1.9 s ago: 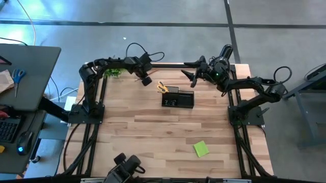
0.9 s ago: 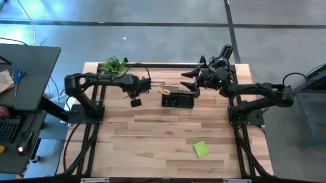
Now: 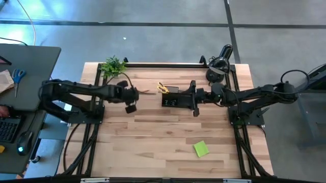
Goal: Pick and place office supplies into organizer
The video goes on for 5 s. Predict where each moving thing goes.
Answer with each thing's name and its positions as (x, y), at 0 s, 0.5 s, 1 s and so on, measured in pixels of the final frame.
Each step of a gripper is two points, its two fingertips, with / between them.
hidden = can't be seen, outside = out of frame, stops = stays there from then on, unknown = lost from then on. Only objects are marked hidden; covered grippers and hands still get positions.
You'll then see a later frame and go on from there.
orange pencil: (136, 94) (136, 94) (136, 94) (137, 97) (134, 114) (138, 126) (136, 128) (136, 129) (139, 129) (147, 130) (162, 123)
robot's left gripper: (132, 95)/(133, 97) (138, 88)/(140, 92) (138, 91)/(140, 94) (141, 98)/(143, 101) (143, 115)/(144, 118) (141, 113)/(140, 114) (135, 111)/(135, 111) (135, 113)/(135, 113) (136, 120)/(136, 120) stops
robot's right gripper: (178, 103)/(177, 94) (177, 101)/(177, 92) (177, 101)/(177, 93) (177, 101)/(177, 93) (176, 105)/(176, 97) (154, 130)/(154, 122) (144, 135)/(144, 128) (146, 134)/(145, 130) (147, 131)/(147, 130) (156, 128)/(156, 128) (166, 126)/(166, 126)

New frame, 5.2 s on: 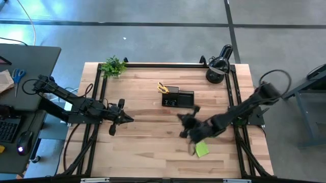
orange pencil: (171, 116) (168, 104) (158, 111) (142, 130) (139, 134) (139, 134) (145, 138) (154, 143) (155, 146) stops
robot's left gripper: (134, 121)/(134, 121) (140, 107)/(140, 109) (150, 93)/(151, 102) (146, 108)/(145, 115) (140, 120)/(140, 126) (142, 128)/(143, 134) (152, 133)/(155, 139) (155, 135)/(157, 141) (150, 147)/(152, 154) (150, 153)/(152, 160) (151, 154)/(152, 162)
robot's right gripper: (176, 115)/(176, 115) (182, 102)/(182, 102) (176, 102)/(176, 102) (172, 114)/(172, 113) (165, 120)/(165, 118) (167, 126)/(168, 124) (177, 140)/(177, 138) (177, 148)/(176, 146) (169, 145)/(166, 139) (163, 143)/(160, 139) (164, 143)/(161, 140)

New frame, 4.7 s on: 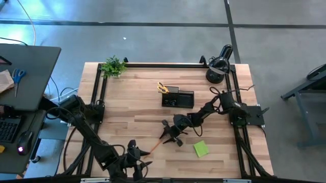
orange pencil: (154, 147) (154, 147) (160, 140) (167, 132) (175, 123) hidden hidden hidden hidden hidden (175, 89)
robot's right gripper: (163, 144)/(160, 140) (164, 143)/(162, 140) (164, 142)/(163, 142) (163, 141)/(163, 140) (169, 127)/(169, 127) (180, 95)/(180, 94) (190, 86)/(190, 86) (187, 86)/(187, 85) (184, 87)/(184, 86) (182, 88)/(181, 84) (184, 89)/(183, 84)

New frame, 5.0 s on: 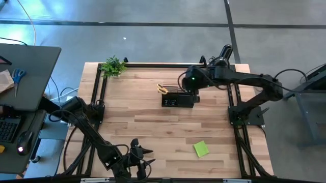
robot's left gripper: (153, 152)/(155, 159) (155, 154)/(156, 161) (162, 149)/(164, 157) (177, 149)/(175, 156) (178, 148)/(175, 155) (163, 142)/(159, 149) (151, 153)/(146, 159) (152, 149)/(148, 156) stops
robot's right gripper: (184, 90)/(184, 85) (191, 117)/(190, 112) (197, 137)/(196, 132) (201, 147)/(202, 143) (197, 151)/(199, 146) (194, 154)/(196, 151) (192, 158)/(195, 155) (195, 153)/(198, 150) (195, 154)/(198, 151) (196, 155)/(198, 152) (197, 153)/(200, 150)

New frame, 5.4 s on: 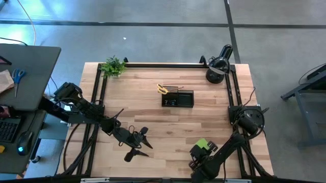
green sticky note pad: (202, 146) (198, 135) (188, 111) (186, 105) (186, 101) stops
robot's right gripper: (200, 151)/(201, 150) (198, 141)/(198, 141) (189, 117)/(189, 117) (185, 105)/(185, 105) (187, 103)/(187, 103) (186, 100)/(186, 100) (186, 103)/(186, 103) (185, 104)/(185, 104) (185, 105)/(185, 104) (184, 107)/(185, 103) (184, 107)/(186, 103)

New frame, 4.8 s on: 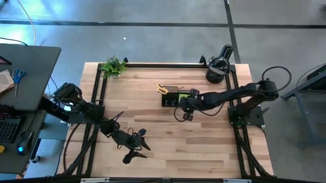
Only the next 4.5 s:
robot's left gripper: (150, 151)/(147, 158) (147, 137)/(144, 144) (138, 123)/(135, 130) (134, 114)/(131, 120) (131, 118)/(131, 118) (125, 113)/(125, 113) (126, 111)/(126, 112) (128, 106)/(128, 107) stops
robot's right gripper: (183, 107)/(184, 103) (183, 110)/(185, 106) (191, 106)/(191, 106) (201, 103)/(201, 103) (203, 104)/(203, 103) (203, 102)/(203, 102) stops

